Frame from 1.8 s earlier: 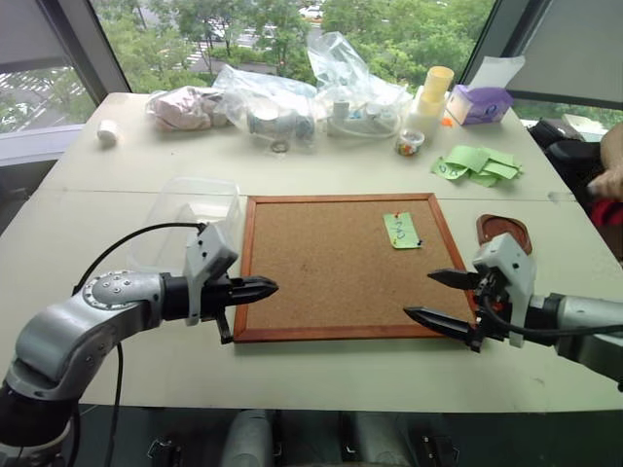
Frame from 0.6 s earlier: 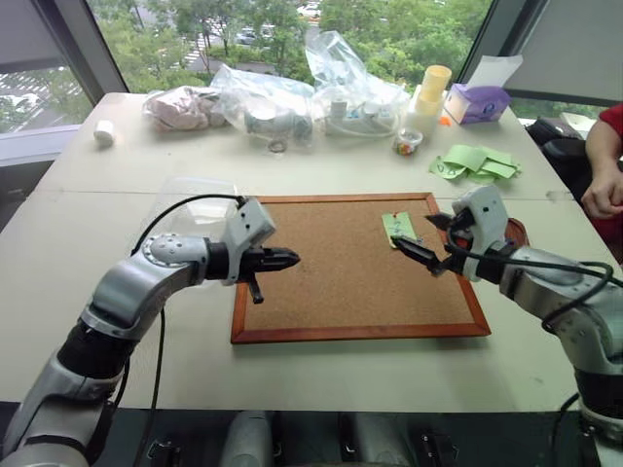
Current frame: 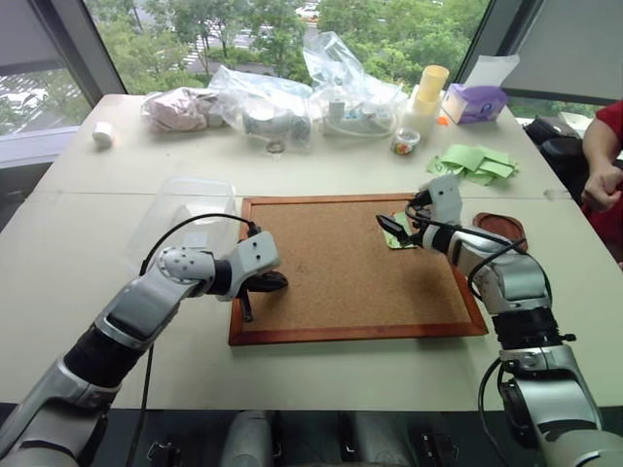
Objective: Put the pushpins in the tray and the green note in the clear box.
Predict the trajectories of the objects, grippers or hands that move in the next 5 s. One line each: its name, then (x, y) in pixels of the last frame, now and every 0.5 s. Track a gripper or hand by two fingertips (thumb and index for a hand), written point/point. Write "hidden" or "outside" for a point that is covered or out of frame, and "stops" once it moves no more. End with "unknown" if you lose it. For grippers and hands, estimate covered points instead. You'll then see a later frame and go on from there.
red pushpin: (393, 215) hidden (392, 215) hidden hidden (392, 214) (435, 199) hidden hidden hidden (512, 232)
right gripper: (376, 215)/(409, 202) (381, 211)/(395, 206) (390, 200)/(395, 199) (381, 210)/(409, 201) (383, 216)/(402, 209) (388, 214)/(393, 212) (432, 198)/(437, 196) (478, 209)/(483, 207) (490, 222)/(510, 217) (442, 233)/(474, 223) (404, 243)/(427, 235)

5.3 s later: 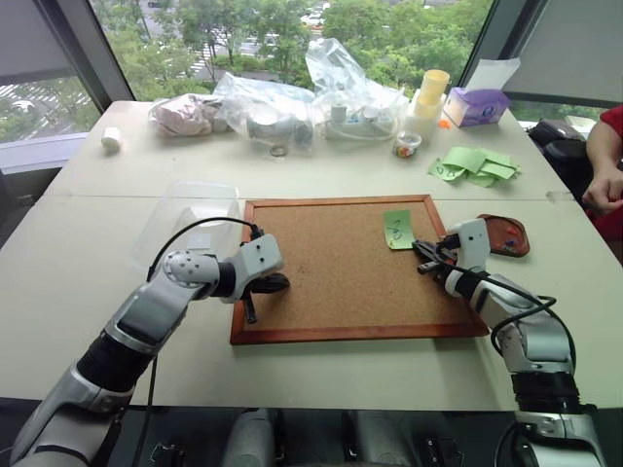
green note: (398, 230) (398, 230) (398, 230) (398, 230) (398, 230) (398, 230) (399, 229) (399, 228) (400, 222) (398, 206) (396, 190)
dark blue pushpin: (416, 243) (418, 235) hidden hidden (495, 235) hidden (495, 235) (494, 235) (494, 235) hidden hidden
yellow pushpin: (393, 242) (393, 242) (393, 242) (393, 242) (393, 242) (393, 242) (394, 242) (392, 241) (393, 235) (391, 223) (388, 210)
left gripper: (290, 282)/(290, 285) (290, 282)/(290, 285) (290, 282)/(290, 285) (290, 282)/(290, 285) (290, 282)/(290, 285) (290, 282)/(290, 285) (291, 282)/(291, 285) (291, 282)/(291, 285) (299, 273)/(299, 277) (345, 230)/(342, 235) (390, 187)/(386, 194)
right gripper: (413, 243)/(418, 240) (415, 234)/(420, 233) (461, 226)/(466, 224) (498, 226)/(507, 223) (475, 225)/(502, 217) (415, 222)/(450, 211) (374, 244)/(400, 231) (385, 242)/(396, 238) (389, 237)/(394, 234) (386, 224)/(391, 221) (384, 212)/(387, 208)

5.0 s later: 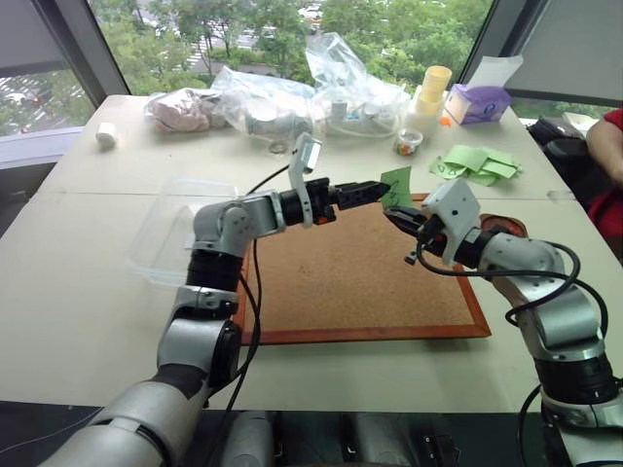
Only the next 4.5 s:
green note: (396, 190) (391, 188) (382, 194) (369, 210) (357, 226) (355, 233) (353, 231) (329, 199) (264, 207) (205, 236)
dark blue pushpin: hidden hidden hidden hidden (496, 234) (495, 234) hidden (489, 222) hidden hidden
yellow pushpin: (388, 210) (383, 209) (380, 209) hidden hidden hidden hidden (509, 233) hidden hidden
left gripper: (390, 187)/(386, 194) (400, 187)/(396, 191) (398, 193)/(397, 196) (387, 209)/(386, 212) (376, 225)/(375, 228) (371, 232)/(370, 233) (370, 229)/(369, 231) (343, 195)/(342, 197) (265, 180)/(251, 182) (191, 181)/(158, 182)
right gripper: (384, 212)/(387, 208) (379, 211)/(382, 207) (395, 211)/(398, 207) (443, 211)/(447, 207) (492, 210)/(495, 207) (486, 226)/(490, 223) (484, 220)/(509, 212) (490, 176)/(499, 173) (424, 196)/(456, 185) (369, 225)/(392, 195)
human hand: outside outside outside outside outside (608, 232)/(619, 240) (609, 236)/(620, 241) outside outside (608, 232)/(598, 232)

